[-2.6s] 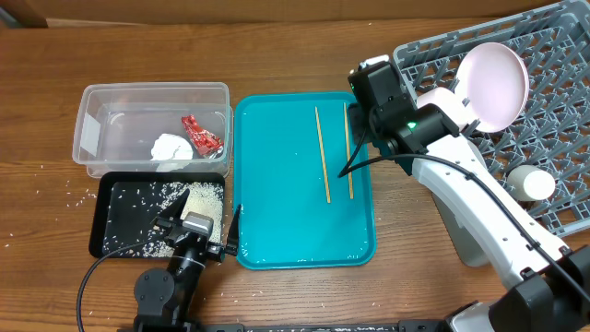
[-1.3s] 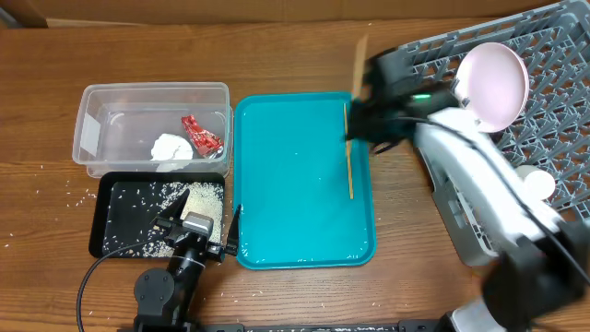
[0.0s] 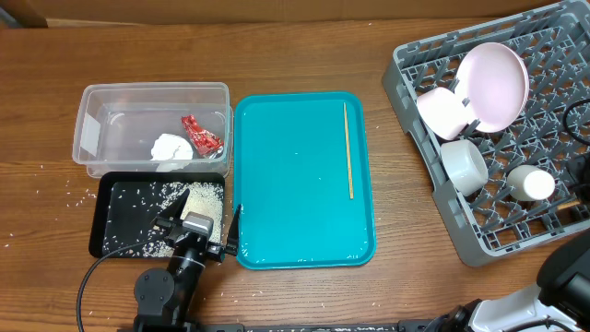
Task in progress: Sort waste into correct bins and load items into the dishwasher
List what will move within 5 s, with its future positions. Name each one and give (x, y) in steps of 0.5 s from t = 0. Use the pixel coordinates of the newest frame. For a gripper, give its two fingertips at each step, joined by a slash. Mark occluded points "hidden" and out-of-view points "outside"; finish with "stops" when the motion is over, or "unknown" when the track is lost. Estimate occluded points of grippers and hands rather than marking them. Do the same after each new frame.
wooden chopstick: (586, 199) (584, 216) stops
wooden chopstick: (348, 150) (348, 150) (346, 150) (345, 150) (344, 151) (344, 152) (345, 152) (344, 152) (372, 133) (424, 81) (560, 136)
robot's right gripper: (587, 200)/(588, 203) (505, 132)/(525, 147) (348, 158)/(370, 158) (355, 180)/(356, 180) (336, 154)/(352, 155) (346, 171)/(346, 171) (342, 137)/(359, 138) (345, 174)/(360, 174) (349, 176)/(353, 176) (363, 138)/(363, 138) (572, 157)/(572, 157)

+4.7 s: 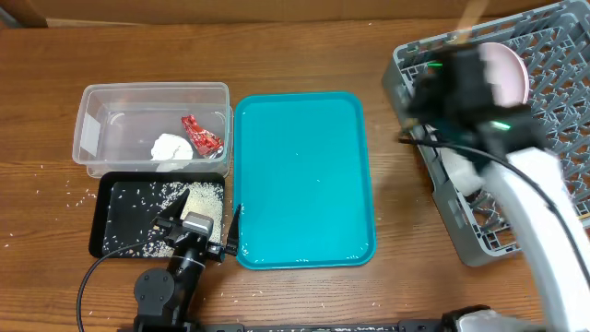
wooden chopstick: (584, 216) (584, 216) (579, 218) (554, 227) hidden hidden (554, 227) stops
wooden chopstick: (444, 61) (586, 190) (578, 208) (579, 217) hidden hidden (579, 219) stops
robot's right gripper: (431, 100)/(431, 101) outside (580, 209)/(580, 209) (550, 203)/(565, 225) (393, 158)/(441, 156) (393, 166)/(446, 149) (418, 185)/(474, 166) (404, 197)/(453, 180) stops

